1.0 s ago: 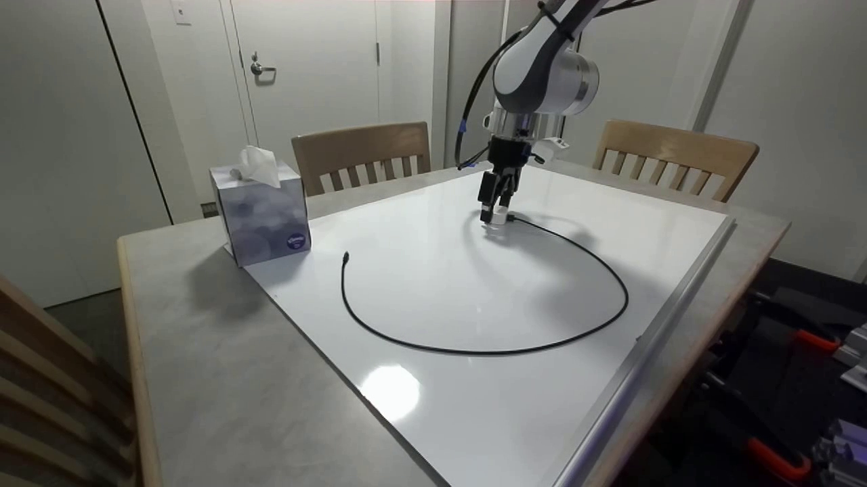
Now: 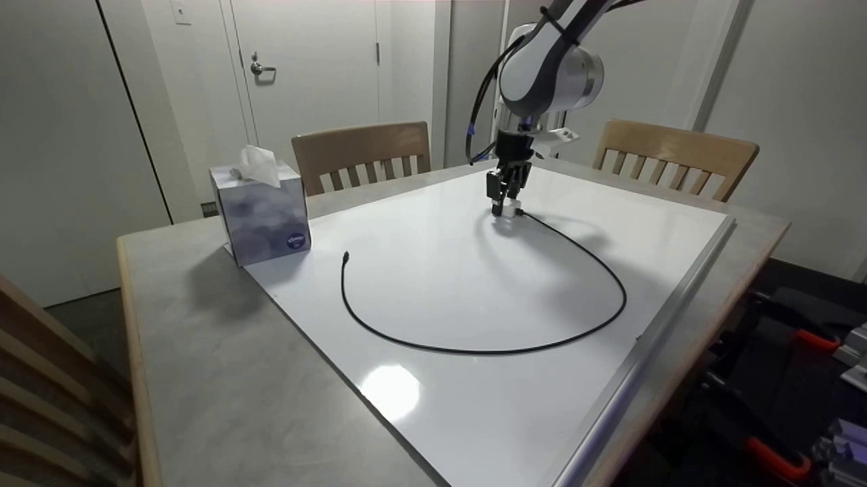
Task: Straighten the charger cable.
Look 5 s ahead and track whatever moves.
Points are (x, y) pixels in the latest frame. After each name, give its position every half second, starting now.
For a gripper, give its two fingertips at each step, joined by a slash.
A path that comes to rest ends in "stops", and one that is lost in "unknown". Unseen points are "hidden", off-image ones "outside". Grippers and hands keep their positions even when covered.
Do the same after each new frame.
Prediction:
white charger block: (511, 208) (522, 207) (542, 205) (547, 205) (577, 205) (604, 206) (621, 210) (631, 213) (654, 215) (678, 216) (694, 220)
gripper: (508, 208)/(497, 215) (514, 208)/(502, 214) (549, 207)/(533, 210) (549, 207)/(532, 209) (581, 206)/(562, 208) (621, 209)/(598, 211) (632, 215)/(608, 215) (645, 219)/(620, 220) (667, 221)/(641, 222) (700, 216)/(673, 218) (711, 224)/(683, 226)

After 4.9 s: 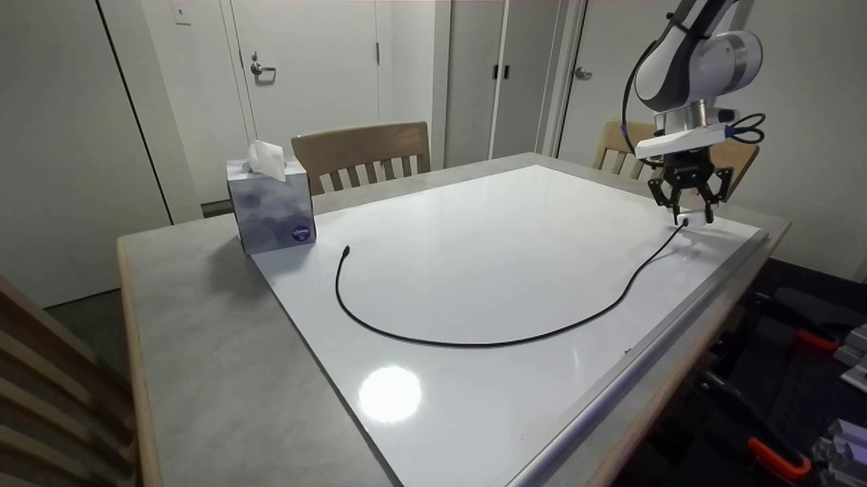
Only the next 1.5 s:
gripper: (709, 221)/(681, 223) (716, 229)/(685, 232) (725, 218)/(672, 223) (693, 193)/(641, 197)

